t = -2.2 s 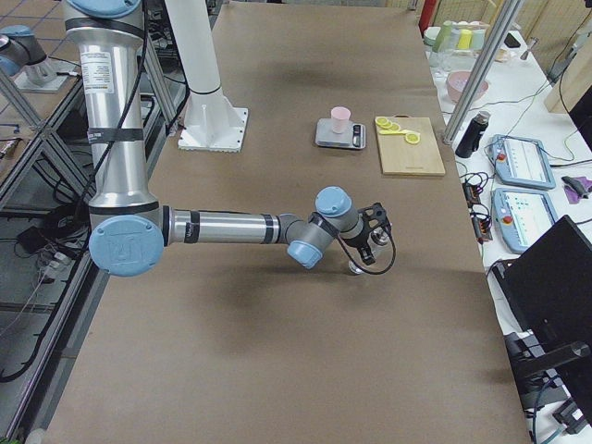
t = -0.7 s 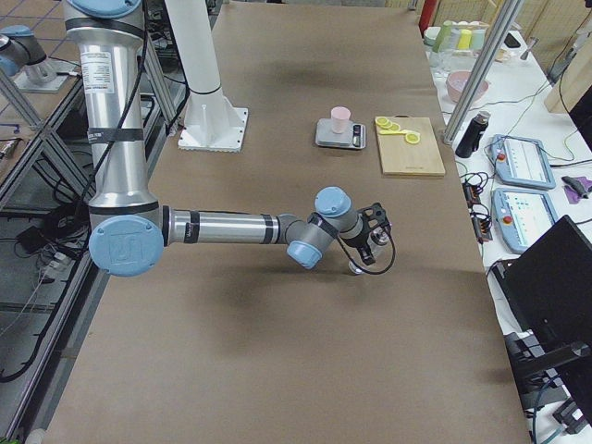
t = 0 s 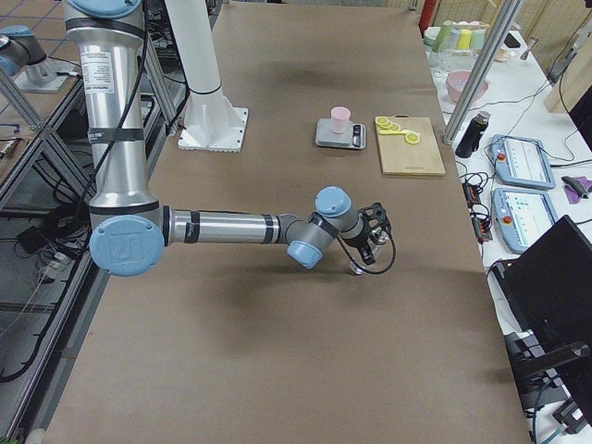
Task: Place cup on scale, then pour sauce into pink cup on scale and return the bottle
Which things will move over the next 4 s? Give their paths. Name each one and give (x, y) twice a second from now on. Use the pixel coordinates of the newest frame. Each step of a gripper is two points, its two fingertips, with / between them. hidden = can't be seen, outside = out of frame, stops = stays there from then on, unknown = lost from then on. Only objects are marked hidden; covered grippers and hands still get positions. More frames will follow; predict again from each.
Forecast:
robot's right gripper: (365, 244)/(373, 261) (363, 240)/(373, 263) (360, 242)/(370, 266) (343, 245)/(352, 270) (329, 247)/(336, 275) (326, 245)/(329, 275) (335, 240)/(340, 271) (341, 257)/(349, 288) (354, 266)/(362, 298)

